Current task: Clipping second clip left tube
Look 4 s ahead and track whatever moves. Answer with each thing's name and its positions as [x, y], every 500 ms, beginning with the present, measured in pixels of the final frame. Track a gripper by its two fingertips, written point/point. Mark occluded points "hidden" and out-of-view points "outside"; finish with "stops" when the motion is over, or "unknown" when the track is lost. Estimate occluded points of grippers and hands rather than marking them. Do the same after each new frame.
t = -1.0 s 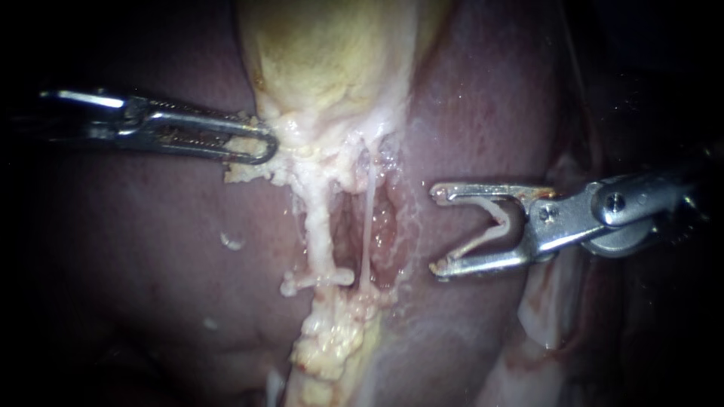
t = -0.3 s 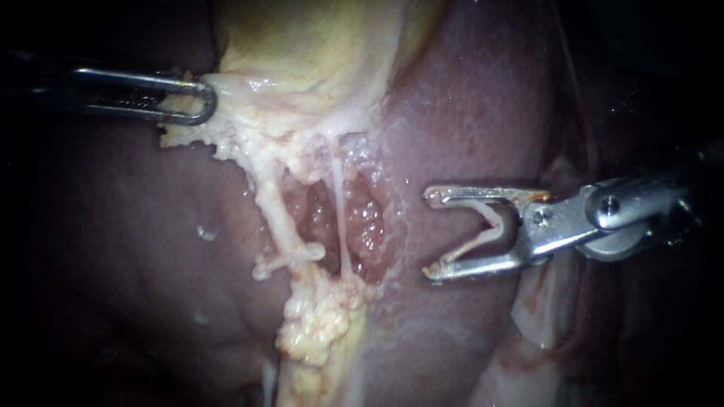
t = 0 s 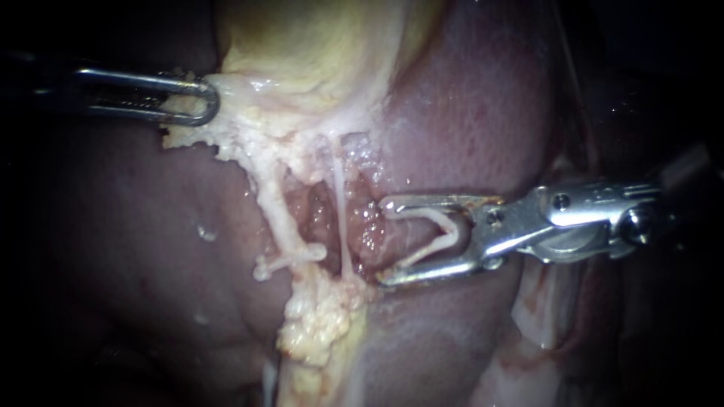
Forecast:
white surgical clip: [422, 240] [380, 251] [369, 248] [352, 249] [317, 258] [287, 269] [287, 294] [284, 301] [281, 303]
white surgical clip: [290, 261] [293, 262] [294, 262] [294, 265] [294, 270] [285, 275] [284, 297] [285, 310] [285, 315]
yellow gallbladder: [318, 63] [320, 64] [321, 66] [323, 66] [323, 67] [324, 68] [324, 74] stops
thick white duct: [282, 219] [284, 222] [285, 223] [284, 223] [282, 224] [276, 227] [276, 241] [277, 246] [277, 247]
left gripper: [218, 99]/[213, 107] [223, 102]/[217, 110] [225, 103]/[219, 111] [227, 103]/[221, 111] [228, 105]/[223, 112] [229, 107]/[224, 114] [230, 115]/[224, 121] stops
right gripper: [381, 205]/[378, 279] [342, 225]/[338, 294] [330, 227]/[330, 287] [314, 228]/[316, 288] [280, 239]/[285, 300] [245, 251]/[253, 308] [242, 274]/[249, 334] [239, 291]/[243, 321] [236, 299]/[238, 314]

